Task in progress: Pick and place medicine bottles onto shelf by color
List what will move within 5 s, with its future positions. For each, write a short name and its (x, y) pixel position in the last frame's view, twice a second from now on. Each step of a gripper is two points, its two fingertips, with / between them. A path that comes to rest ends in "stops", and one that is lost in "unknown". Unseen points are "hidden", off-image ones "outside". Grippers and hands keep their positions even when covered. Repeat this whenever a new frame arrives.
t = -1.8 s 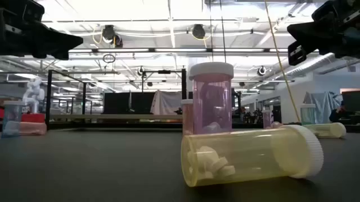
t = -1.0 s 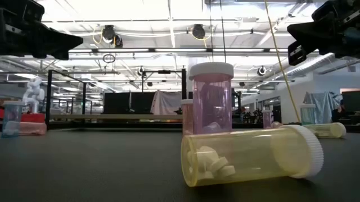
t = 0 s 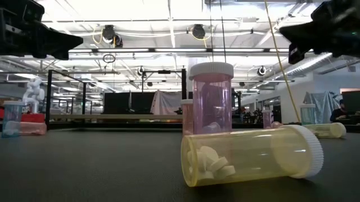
purple pill bottle: (267, 120) (267, 120) (267, 120) (267, 120) (267, 120) (267, 120) (267, 120) (267, 120) (268, 119) (267, 118) (263, 111)
left gripper: (83, 39)/(83, 42) (83, 29)/(83, 32) (82, 19)/(83, 23) (82, 9)/(84, 13) (113, 10)/(112, 16) (145, 12)/(141, 20) (155, 18)/(149, 25) (150, 28)/(145, 32) (147, 35)/(141, 38) stops
right gripper: (280, 27)/(278, 30) (274, 33)/(274, 36) (269, 39)/(269, 42) (264, 45)/(264, 48) (261, 37)/(262, 42) (257, 29)/(259, 37) (258, 47)/(262, 53) (260, 81)/(268, 83) (262, 105)/(271, 104) (263, 110)/(271, 109) (259, 103)/(267, 102)

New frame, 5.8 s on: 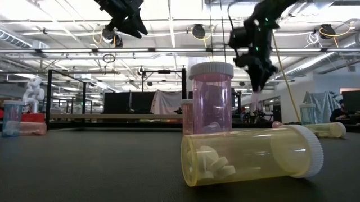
purple pill bottle: (256, 99) (225, 81) (193, 62) (168, 47) (166, 45) (166, 42) (169, 26) (176, 12) (183, 4) (185, 4) (186, 10)
left gripper: (147, 34)/(141, 38) (152, 38)/(147, 41) (157, 41)/(154, 45) (163, 44)/(160, 47) (169, 42)/(164, 45) (169, 41)/(166, 44) (173, 24)/(170, 29) (177, 10)/(175, 16) (183, 4)/(182, 8) (184, 4)/(183, 8) (185, 3)/(182, 11)
right gripper: (254, 92)/(261, 90) (224, 74)/(230, 74) (194, 56)/(199, 58) (170, 41)/(174, 45) (169, 39)/(172, 43) (168, 36)/(172, 40) (183, 18)/(187, 25) (190, 7)/(193, 17) (184, 3)/(186, 16) (182, 4)/(184, 16) (183, 11)/(185, 19)

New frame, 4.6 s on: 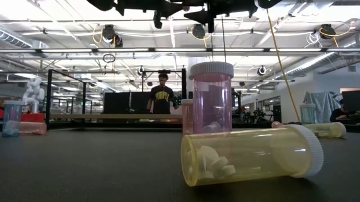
purple pill bottle: (186, 4) (186, 12) (187, 19) (187, 23) (187, 23) (187, 24) (187, 25) (186, 26) (170, 48) (172, 93) (169, 106)
left gripper: (184, 4)/(183, 8) (185, 3)/(182, 12) (186, 4)/(180, 17) (186, 10)/(181, 20) (185, 12)/(181, 20) (187, 13)/(182, 21) (187, 14)/(182, 21) (186, 17)/(181, 23) (170, 39)/(168, 42) (177, 84)/(172, 85) (176, 98)/(168, 98)
right gripper: (182, 4)/(184, 16) (183, 13)/(185, 21) (185, 22)/(187, 28) (185, 28)/(187, 33) (185, 30)/(187, 34) (185, 30)/(187, 34) (184, 30)/(187, 34) (185, 31)/(188, 35) (211, 36)/(215, 40) (225, 38)/(231, 42) (226, 38)/(233, 42)

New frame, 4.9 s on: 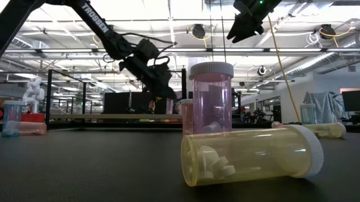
teal pill bottle: (308, 118) (308, 118) (308, 118) (308, 118) (308, 118) (308, 118) (308, 118) (307, 118) (304, 117) (287, 101) (244, 54)
left gripper: (176, 98)/(168, 98) (175, 99)/(168, 99) (175, 100)/(166, 100) (172, 84)/(160, 86) (165, 56)/(157, 62) (165, 47)/(157, 56) (170, 37)/(162, 49) (174, 27)/(167, 41) (177, 16)/(169, 31) (182, 13)/(175, 25) (191, 14)/(190, 17)
right gripper: (227, 39)/(233, 43) (225, 37)/(231, 41) (224, 38)/(231, 43) (234, 49)/(243, 53) (258, 75)/(270, 79) (279, 96)/(292, 101) (293, 102)/(303, 109) (303, 109)/(310, 117) (297, 117)/(299, 123) (278, 102)/(281, 106) (237, 50)/(240, 55)

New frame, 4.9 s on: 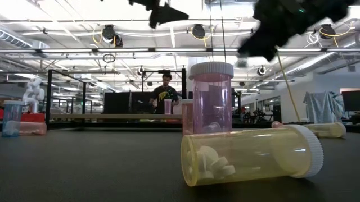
teal pill bottle: (244, 54) hidden hidden hidden (210, 0) (211, 11) (212, 25) (212, 27) (210, 33) stops
left gripper: (189, 16)/(188, 19) (197, 8)/(197, 11) outside outside outside outside (207, 2)/(201, 7) (214, 8)/(209, 20) (216, 15)/(209, 26) (215, 18)/(209, 26) (213, 19)/(208, 27)
right gripper: (237, 50)/(240, 55) outside outside outside outside (206, 8)/(208, 10) (206, 20)/(207, 24) (205, 23)/(207, 27) (204, 28)/(206, 32) (204, 29)/(206, 34) (211, 29)/(213, 39)

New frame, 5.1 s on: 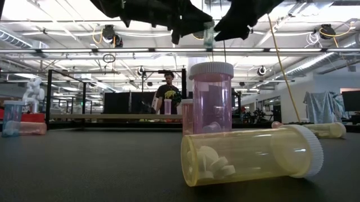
teal pill bottle: (209, 35) (208, 21) (208, 10) (208, 10) (208, 10) (208, 12) (209, 16) (208, 22) (210, 25) stops
left gripper: (213, 19)/(208, 27) (209, 10)/(205, 16) (206, 3)/(204, 7) (206, 3)/(204, 8) (206, 3)/(205, 9) (208, 3)/(205, 11) (211, 4)/(206, 15) (211, 8)/(203, 21) (210, 9)/(203, 22) (210, 10)/(202, 22) (209, 12)/(202, 24)
right gripper: (213, 29)/(215, 40) (209, 19)/(212, 30) (205, 11)/(209, 23) (206, 12)/(209, 23) (206, 13)/(209, 23) (207, 14)/(210, 24) (208, 17)/(211, 27) (209, 23)/(212, 34) (211, 25)/(214, 36) stops

